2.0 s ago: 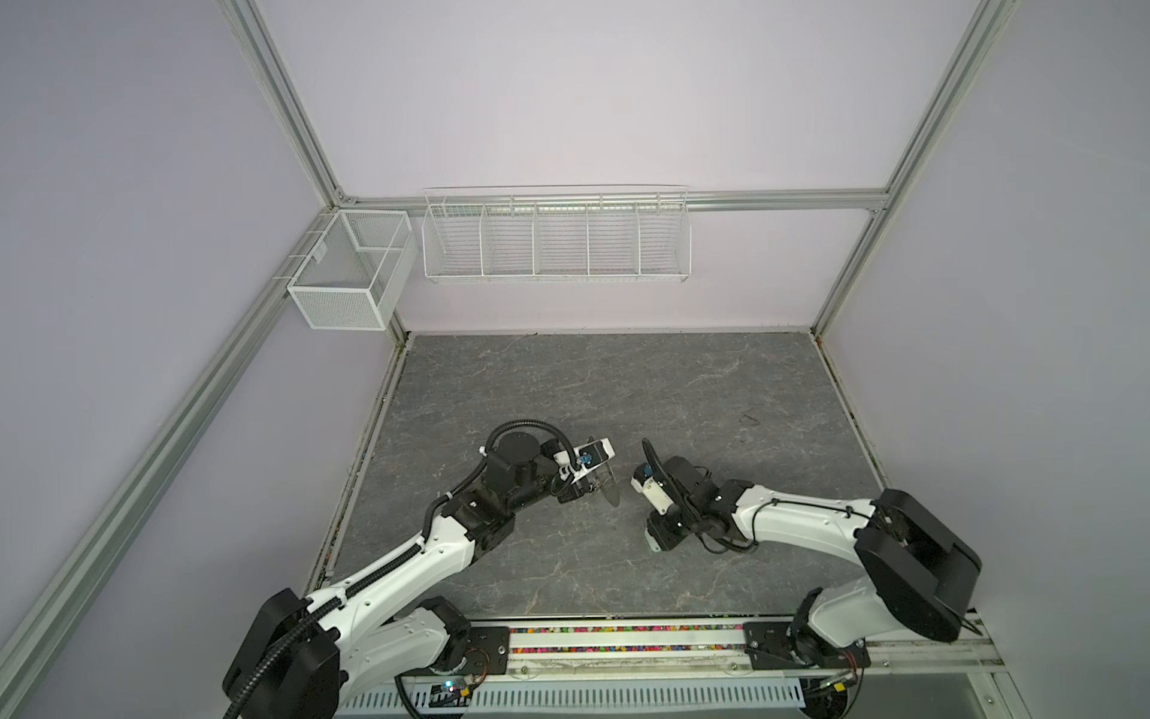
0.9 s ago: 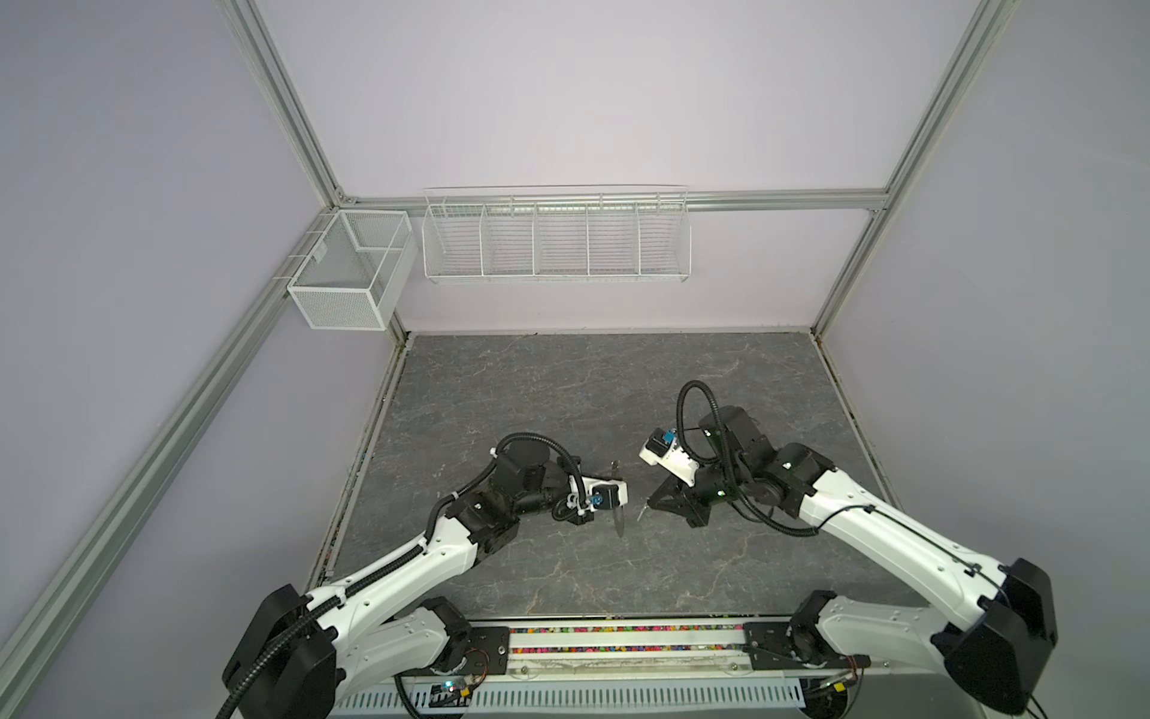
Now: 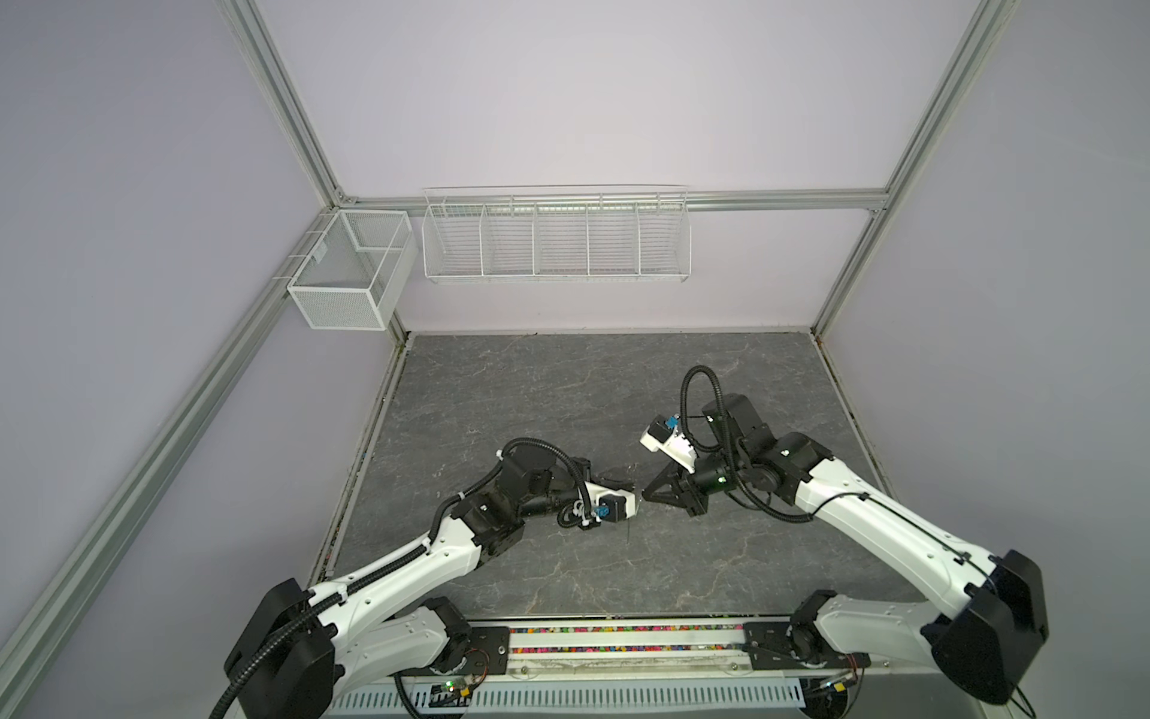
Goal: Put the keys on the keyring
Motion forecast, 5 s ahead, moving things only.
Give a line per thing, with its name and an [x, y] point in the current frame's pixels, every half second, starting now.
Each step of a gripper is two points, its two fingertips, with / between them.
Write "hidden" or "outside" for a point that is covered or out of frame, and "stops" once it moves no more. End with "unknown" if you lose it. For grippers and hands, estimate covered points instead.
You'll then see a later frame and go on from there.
large metal keyring: [629, 505] [631, 507] [634, 509] [631, 505] [641, 487] [649, 485] [647, 487] [647, 486] [646, 489] [650, 493] [655, 500]
key with pale green tag: [640, 503] [640, 498] [640, 494] [638, 494] [647, 473] [652, 467] [651, 470] [650, 471] [654, 473] [658, 478] [659, 482]
key with black tag: [624, 523] [625, 523] [629, 525] [624, 516] [631, 494] [638, 502] [635, 504] [634, 496] [637, 496] [640, 501] [646, 518]
robot's left gripper: [631, 484]/[631, 486] [631, 484]/[631, 486] [632, 486]/[632, 488] [636, 481]/[636, 483] [641, 459]/[642, 461] [646, 453]/[646, 455] [647, 453]/[647, 455] [647, 456]/[647, 457] [648, 454]/[648, 457] [639, 436]/[641, 453] [654, 450]/[656, 466]
robot's right gripper: [644, 497]/[644, 496] [644, 492]/[645, 491] [644, 490]/[644, 489] [643, 493]/[644, 489] [666, 474]/[669, 459] [658, 461]/[661, 448] [651, 463]/[653, 452] [653, 461]/[654, 454] [654, 460]/[654, 458] [663, 470]/[664, 469] [664, 475]/[664, 473]

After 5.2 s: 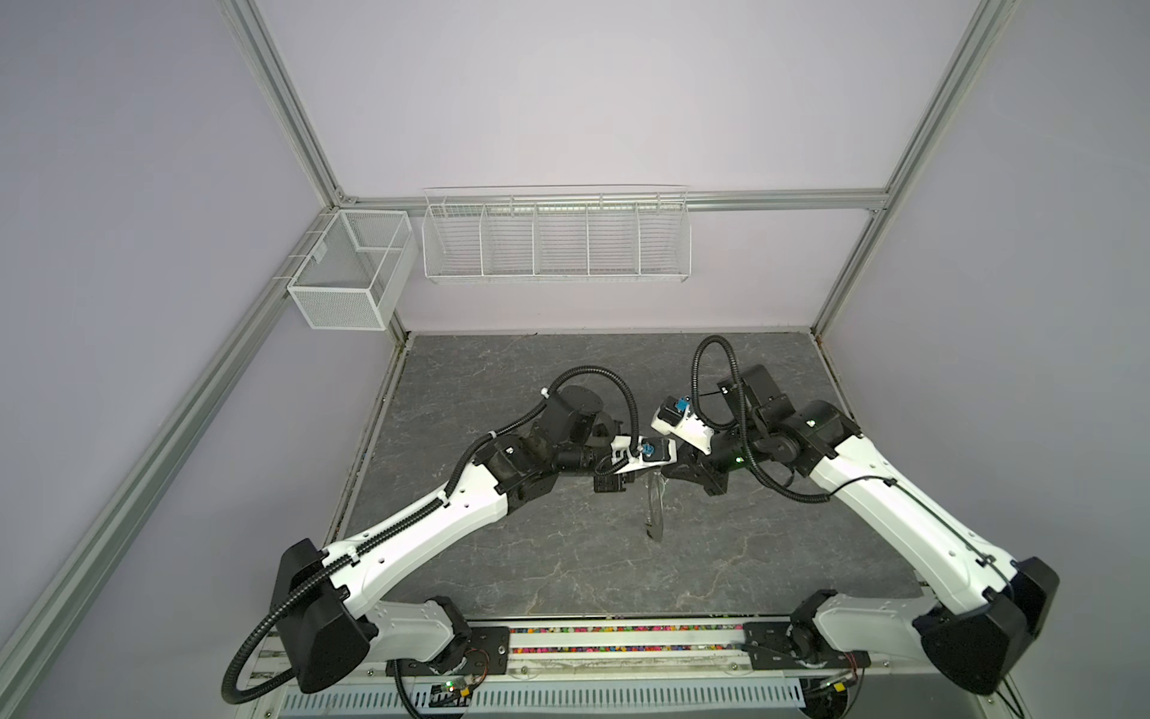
large metal keyring: [656, 503] [657, 497] [659, 492] [658, 494] [663, 487] [655, 477] [659, 460] [661, 445] [663, 428] [661, 420] [660, 415]
key with pale green tag: [659, 484] [662, 481] [664, 479] [664, 479] [667, 477] [663, 462] [667, 440] [669, 419] [670, 397] stops
key with black tag: [649, 528] [650, 515] [652, 501] [650, 510] [660, 507] [646, 481] [640, 482] [640, 473] [640, 442] [639, 434] [638, 431]
robot's left gripper: [656, 452]/[657, 465] [656, 457]/[656, 465] [658, 461]/[658, 463] [662, 460]/[662, 465] [663, 462]/[663, 464] [655, 454]/[656, 456] [659, 423]/[660, 425] [659, 403]/[660, 405] [662, 393]/[663, 394] [662, 384]/[663, 385] [661, 380]/[662, 382]
robot's right gripper: [664, 474]/[664, 472] [665, 471]/[665, 470] [666, 471]/[666, 470] [670, 467]/[670, 466] [671, 467]/[672, 465] [679, 466]/[687, 447] [668, 446]/[679, 428] [666, 425]/[676, 409] [670, 407]/[675, 398] [675, 395]/[677, 393] [664, 403]/[666, 399]

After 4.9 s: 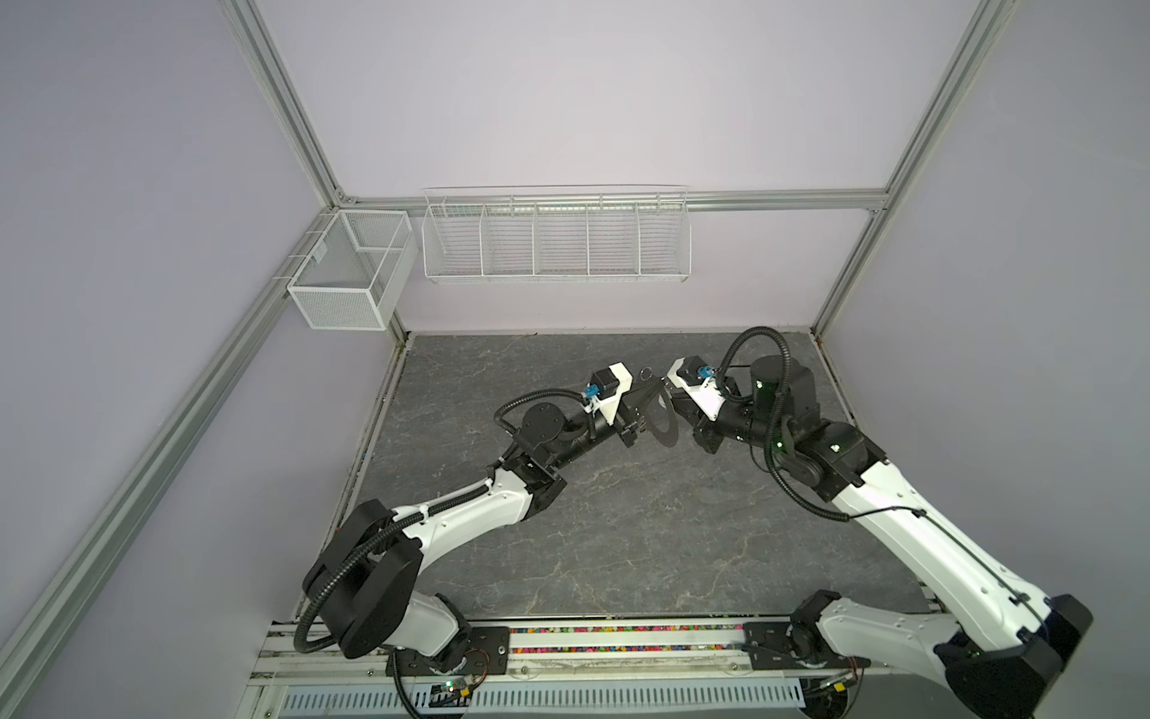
large metal keyring: [659, 413] [660, 422] [661, 431] [661, 438] [659, 437] [664, 439] [671, 448] [667, 465] [665, 463] [674, 460] [661, 437]
key with pale green tag: [665, 394] [667, 401] [670, 408] [671, 416] [670, 421] [673, 429] [678, 441] [673, 451] [671, 451] [677, 448] [674, 421]
key with black tag: [638, 428] [640, 446] [641, 464] [638, 459] [638, 452] [647, 455] [659, 468] [671, 489] [661, 480] [668, 480] [632, 451]
robot's left gripper: [661, 380]/[662, 382] [660, 379]/[661, 380] [664, 394]/[665, 395] [667, 402]/[668, 403] [668, 404]/[669, 405] [664, 393]/[671, 409] [665, 391]/[670, 409] [666, 419]/[669, 434] [669, 430]/[670, 435] [671, 431]/[672, 433] [665, 405]/[666, 407]
robot's right gripper: [667, 402]/[669, 398] [663, 415]/[670, 400] [686, 415]/[692, 399] [676, 413]/[679, 400] [673, 405]/[674, 403] [676, 414]/[677, 413] [680, 423]/[680, 422] [676, 436]/[676, 435] [675, 438]/[675, 437] [685, 439]/[690, 421] [683, 431]/[692, 413]

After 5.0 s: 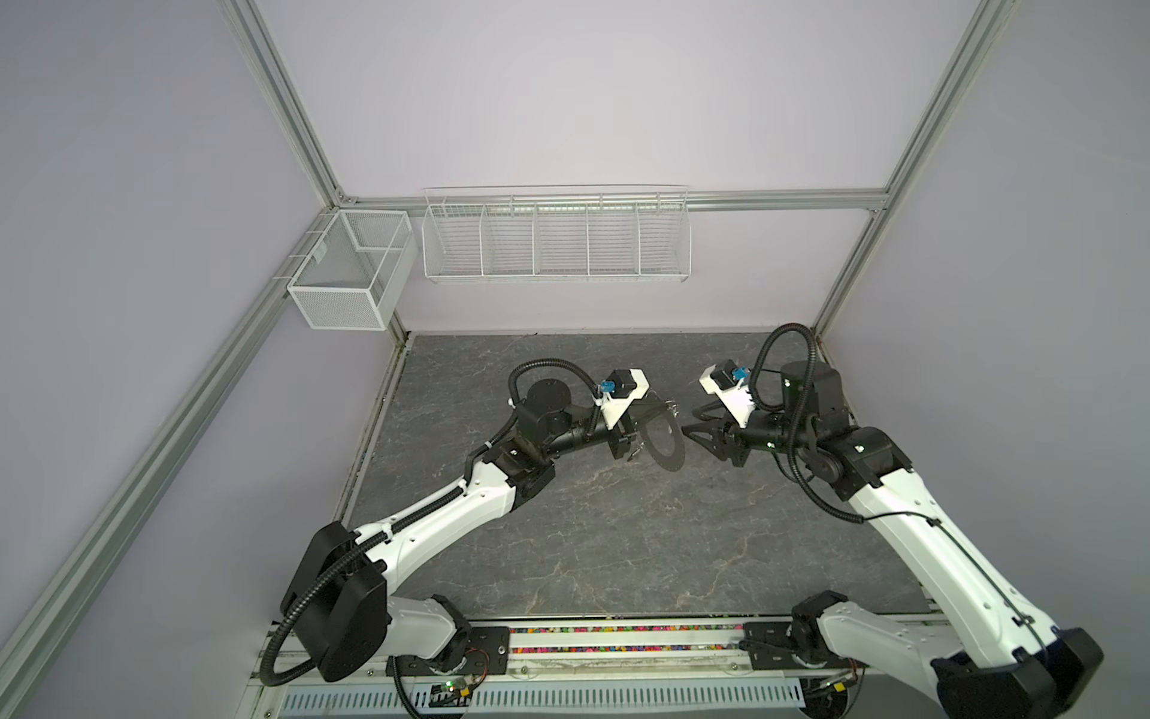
large metal keyring: [661, 437] [664, 424] [660, 420] [661, 416] [661, 413] [648, 422] [657, 429] [661, 432] [672, 443] [673, 458] [670, 473]
key with pale green tag: [674, 421] [674, 400] [675, 393] [676, 390] [672, 399] [672, 407] [671, 414] [671, 420] [678, 430] [680, 446] [678, 459]
key with black tag: [632, 451] [649, 455] [649, 441] [646, 437] [667, 426] [621, 450] [644, 452] [658, 446] [682, 464] [685, 492] [674, 508]
robot's left gripper: [665, 405]/[666, 406] [665, 388]/[666, 389] [668, 386]/[669, 388] [669, 377]/[670, 378] [670, 375]/[671, 377] [669, 387]/[669, 388] [672, 395]/[672, 397] [672, 398]/[672, 399] [662, 385]/[666, 398] [668, 411]/[670, 424] [670, 421]/[671, 434]
robot's right gripper: [683, 431]/[692, 413] [669, 417]/[677, 400] [672, 402]/[678, 392] [670, 396]/[671, 394] [665, 411]/[674, 395] [687, 413]/[694, 395] [675, 407]/[679, 395] [676, 400]/[677, 399] [682, 409]/[683, 408] [684, 427]/[685, 426] [679, 440]/[679, 439]

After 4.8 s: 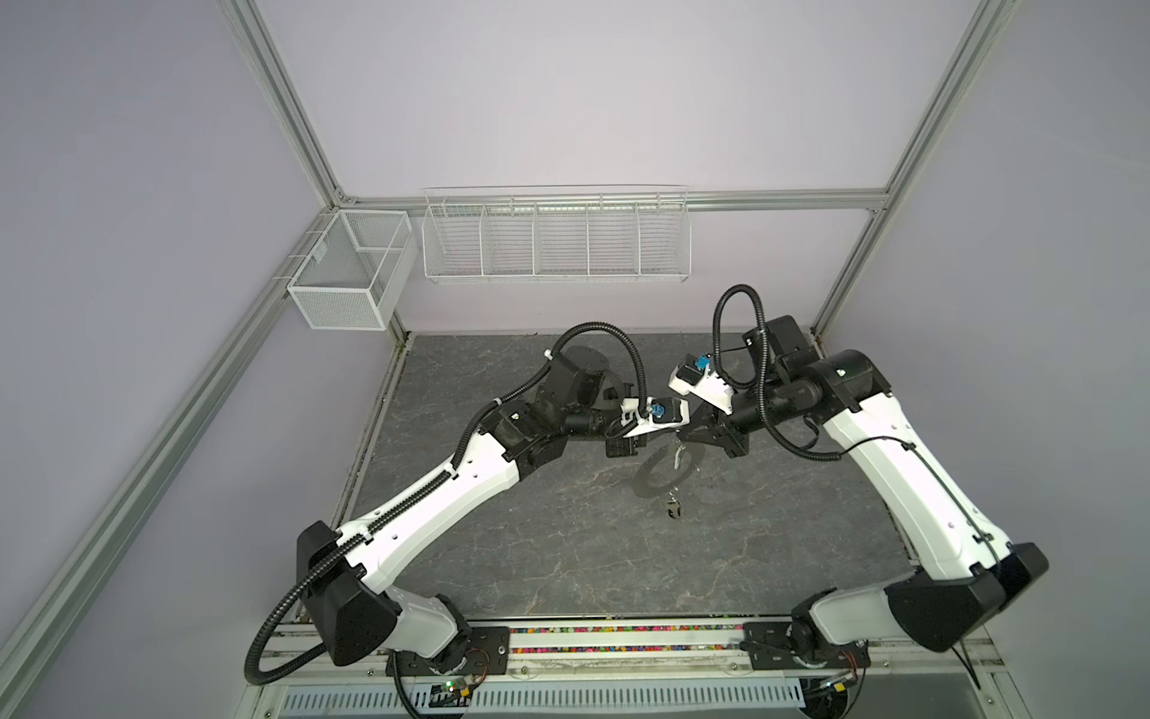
large metal keyring: [668, 467] [672, 480] [671, 488] [673, 490] [671, 492] [666, 488] [671, 490] [672, 489] [663, 463] [670, 441] [662, 434]
key with pale green tag: [677, 457] [679, 464] [678, 467] [677, 469] [676, 469] [674, 468] [675, 469] [677, 468] [673, 446] [675, 420] [670, 415]
key with black tag: [674, 505] [674, 513] [661, 510] [659, 508] [655, 515] [645, 493] [656, 503] [664, 510] [648, 475] [656, 464] [654, 458]
robot's left gripper: [671, 417]/[672, 430] [670, 426]/[671, 441] [667, 442]/[669, 458] [670, 450]/[672, 463] [671, 452]/[673, 464] [664, 448]/[667, 462] [668, 456]/[669, 463] [671, 460]/[671, 461] [668, 439]/[669, 441] [671, 406]/[672, 407] [670, 400]/[671, 402]
robot's right gripper: [680, 437]/[680, 436] [680, 449]/[680, 448] [681, 457]/[681, 457] [679, 461]/[679, 460] [677, 460]/[677, 459] [678, 461]/[678, 460] [676, 460]/[676, 459] [673, 462]/[674, 451] [705, 449]/[715, 427] [682, 431]/[695, 411] [669, 421]/[679, 402]

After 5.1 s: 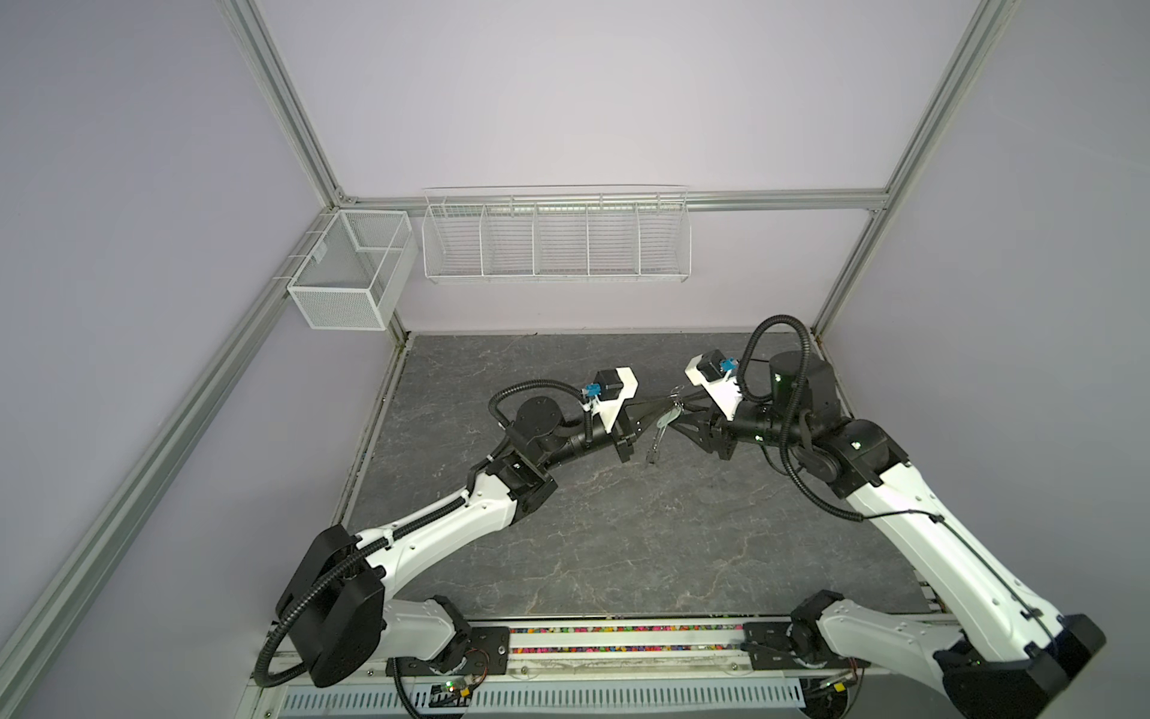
key with black tag: [652, 457] [656, 464] [641, 458] [671, 444] [656, 444] [661, 457] [664, 458] [656, 460] [632, 467] [619, 461] [670, 462]
robot's right gripper: [668, 421]/[677, 403] [667, 438]/[677, 416] [672, 434]/[683, 411] [668, 420]/[671, 415] [682, 413]/[683, 411] [678, 414]/[679, 413] [679, 428]/[679, 427] [684, 425]/[684, 423] [675, 429]/[676, 428] [665, 423]/[665, 421] [674, 425]/[674, 424]

